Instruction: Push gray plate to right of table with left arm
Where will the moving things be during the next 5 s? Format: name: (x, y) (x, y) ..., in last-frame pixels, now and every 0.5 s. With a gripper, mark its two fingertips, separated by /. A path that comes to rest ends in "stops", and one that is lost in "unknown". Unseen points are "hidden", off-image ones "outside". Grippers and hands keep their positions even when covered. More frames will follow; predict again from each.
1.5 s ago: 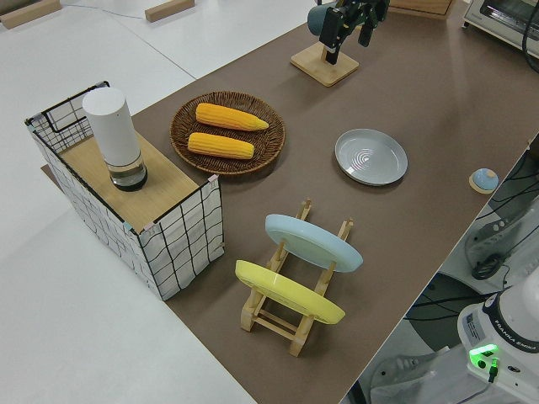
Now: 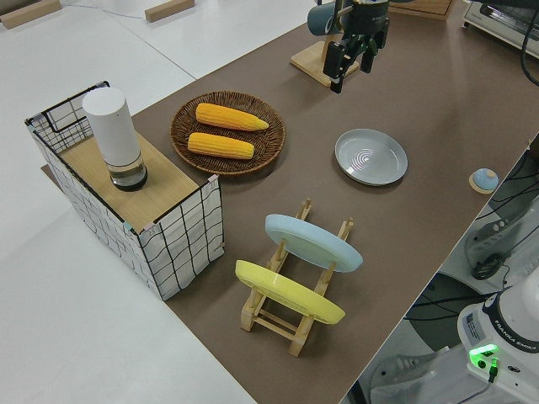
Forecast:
gray plate: (371, 157) (371, 157) (371, 157) (372, 156) (374, 155) (376, 153) (388, 142) (403, 128) (418, 115) (435, 99) (451, 83)
black robot gripper: (336, 91)/(365, 72) (342, 134)/(368, 114) (346, 166)/(371, 146) (350, 178)/(370, 161) (354, 178)/(366, 167) (358, 178)/(363, 172) (373, 166)/(376, 161) (390, 150)/(393, 145) (407, 134)/(410, 130) (426, 118)/(429, 114) (445, 102)/(448, 98)

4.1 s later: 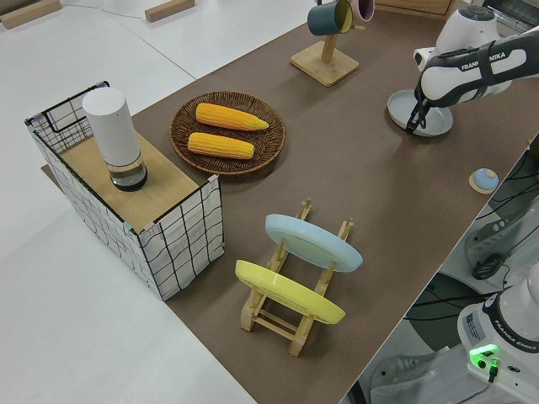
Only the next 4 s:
gray plate: (420, 113) (437, 97) (453, 81) (461, 76) stops
black robot gripper: (409, 132)/(413, 128) (428, 116)/(432, 112) (447, 100)/(451, 96) (453, 97)/(463, 86) (445, 93)/(460, 78) (424, 90)/(439, 75) (395, 94)/(411, 79) (367, 81)/(390, 65) (339, 68)/(369, 52)

